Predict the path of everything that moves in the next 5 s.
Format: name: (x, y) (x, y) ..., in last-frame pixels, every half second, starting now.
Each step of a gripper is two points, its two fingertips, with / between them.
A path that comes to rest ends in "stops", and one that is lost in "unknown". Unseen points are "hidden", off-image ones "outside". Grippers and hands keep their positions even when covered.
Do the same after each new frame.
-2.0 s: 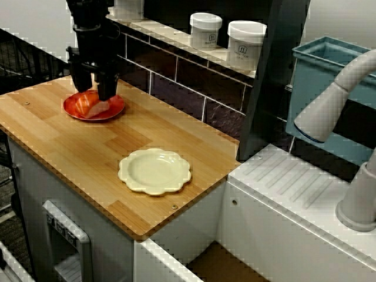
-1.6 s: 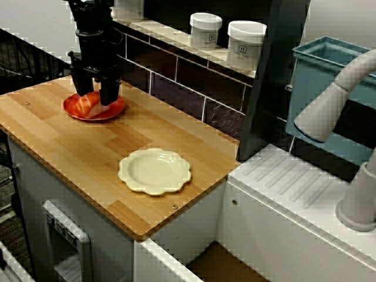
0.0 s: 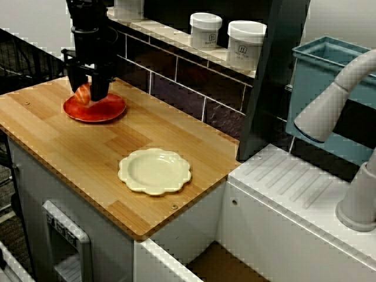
salmon sushi toy: (90, 95) (105, 93) (116, 98) (138, 116) (145, 137) (146, 157) (146, 166) (144, 163) (152, 165) stops
black robot gripper: (79, 91)/(96, 100) (95, 90)/(113, 99) (106, 94)/(125, 105) (127, 112)/(148, 126) (132, 130)/(155, 147) (131, 147)/(155, 166) (127, 152)/(152, 172) (121, 142)/(145, 159) (116, 139)/(141, 153) (110, 124)/(134, 138) (110, 130)/(133, 143)

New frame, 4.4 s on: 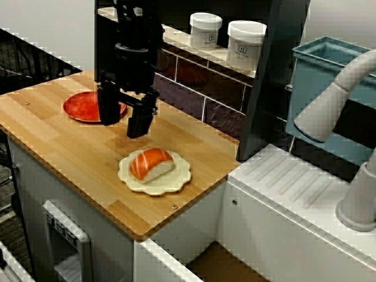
salmon sushi toy: (152, 165) (152, 165) (152, 165) (152, 165) (152, 165) (152, 165) (152, 165) (152, 165) (152, 165) (161, 166) (160, 166)
black robot gripper: (110, 123)/(134, 137) (110, 129)/(133, 142) (126, 138)/(149, 153) (146, 139)/(170, 157) (150, 123)/(172, 146) (151, 105)/(170, 127) (147, 95)/(165, 112) (142, 118)/(162, 137) (136, 152)/(156, 174) (135, 164)/(154, 186) (138, 164)/(159, 183)

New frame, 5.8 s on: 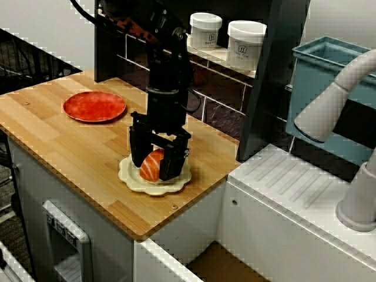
salmon sushi toy: (159, 166) (158, 165) (142, 141) (120, 115) (101, 93) (88, 75) (85, 73) (90, 92) (91, 105) stops
black robot gripper: (142, 165)/(166, 179) (146, 165)/(168, 178) (132, 140)/(154, 154) (111, 114)/(132, 128) (93, 94)/(113, 106) (82, 77)/(101, 89) (79, 74)/(98, 86) (82, 85)/(101, 96) (83, 90)/(103, 99) (88, 93)/(107, 101) (101, 92)/(119, 101)

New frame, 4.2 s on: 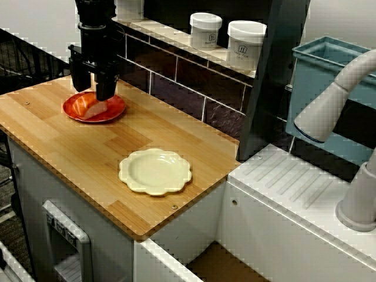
black robot gripper: (82, 90)/(103, 99) (92, 94)/(110, 102) (109, 90)/(127, 100) (119, 89)/(135, 96) (118, 86)/(133, 94) (117, 82)/(129, 93) (116, 80)/(124, 96) (89, 73)/(104, 87) (78, 70)/(101, 80) (64, 68)/(90, 78) (57, 70)/(84, 81)

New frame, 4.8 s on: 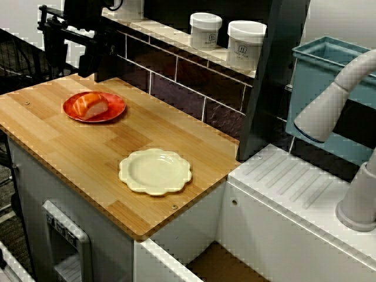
salmon sushi toy: (90, 106) (90, 106) (90, 106) (90, 106) (90, 106) (90, 106) (90, 106) (91, 107) (91, 109) (107, 95) (120, 86)
black robot gripper: (56, 66)/(84, 76) (58, 78)/(85, 89) (59, 89)/(85, 101) (61, 93)/(86, 104) (64, 92)/(87, 101) (69, 92)/(90, 99) (81, 96)/(103, 106) (87, 102)/(107, 113) (89, 105)/(106, 117) (107, 93)/(124, 105) (123, 87)/(140, 98)

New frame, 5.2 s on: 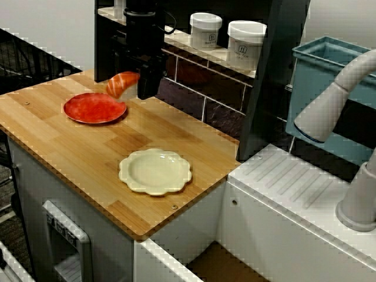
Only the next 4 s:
salmon sushi toy: (125, 86) (137, 101) (152, 121) (156, 147) (157, 166) (157, 165) (152, 161) (154, 163) (156, 166)
black robot gripper: (128, 87)/(145, 99) (138, 101)/(157, 115) (154, 120)/(173, 135) (156, 143)/(175, 159) (152, 150)/(171, 167) (142, 152)/(165, 171) (132, 140)/(156, 158) (119, 119)/(143, 134) (106, 98)/(130, 110)

